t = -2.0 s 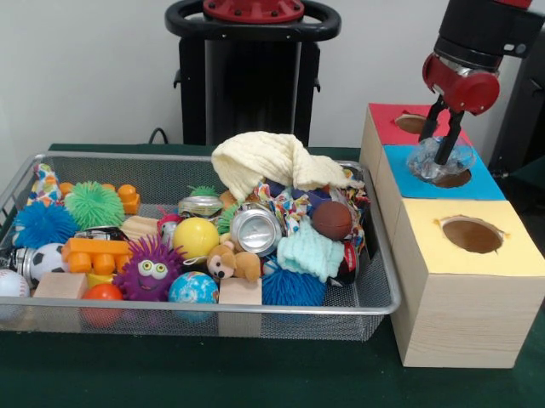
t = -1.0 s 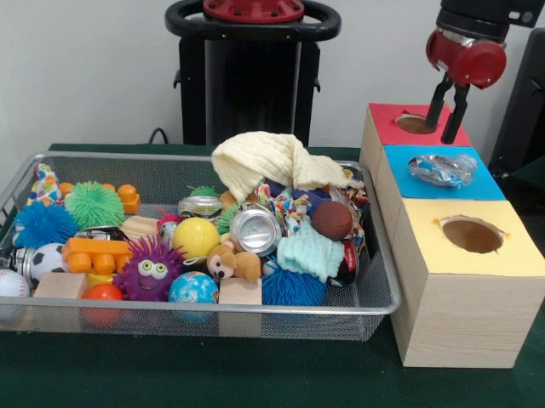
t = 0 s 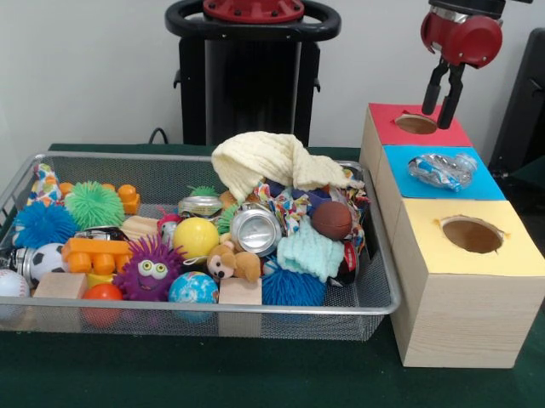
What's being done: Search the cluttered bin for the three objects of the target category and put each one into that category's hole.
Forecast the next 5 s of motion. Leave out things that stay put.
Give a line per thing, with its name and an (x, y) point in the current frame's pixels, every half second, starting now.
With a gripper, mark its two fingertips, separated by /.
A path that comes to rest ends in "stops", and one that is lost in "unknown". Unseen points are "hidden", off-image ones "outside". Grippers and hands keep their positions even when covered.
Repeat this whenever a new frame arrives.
gripper: (431, 121)/(421, 112) (427, 117)/(427, 117) (428, 119)/(428, 119) (416, 132)/(416, 132) (409, 142)/(409, 142) (414, 143)/(414, 143) (414, 144)/(414, 144) (417, 153)/(417, 153) (429, 157)/(429, 157) (429, 157)/(429, 157) (428, 162)/(428, 162)

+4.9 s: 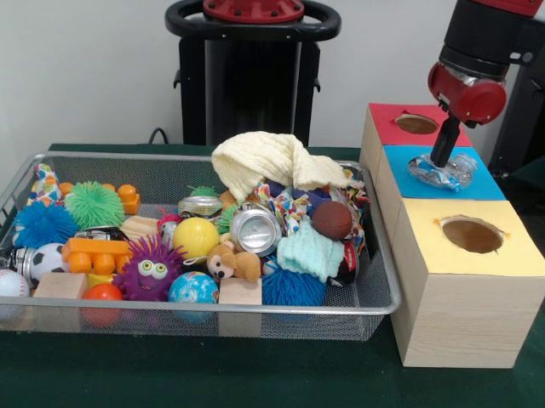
gripper: (429, 158)/(429, 158) (430, 164)/(430, 164) (429, 167)/(429, 167) (429, 170)/(429, 170) (429, 170)/(429, 170) (428, 169)/(428, 169) (428, 172)/(428, 172) stops

